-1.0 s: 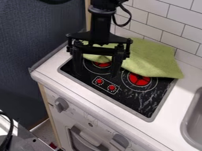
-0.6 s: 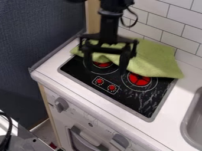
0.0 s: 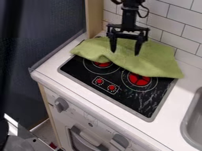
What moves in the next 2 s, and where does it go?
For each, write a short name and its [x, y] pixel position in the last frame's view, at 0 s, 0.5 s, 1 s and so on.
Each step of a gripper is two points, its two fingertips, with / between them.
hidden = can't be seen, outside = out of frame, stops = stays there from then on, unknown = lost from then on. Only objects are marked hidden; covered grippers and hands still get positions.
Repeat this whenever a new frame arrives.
green cloth: [133, 57] [132, 58] [122, 65] [115, 76] [115, 86]
black robot gripper: [113, 53]/[136, 56] [109, 54]/[129, 57] [102, 70]/[124, 72] [97, 86]/[122, 86] [95, 97]/[123, 95]

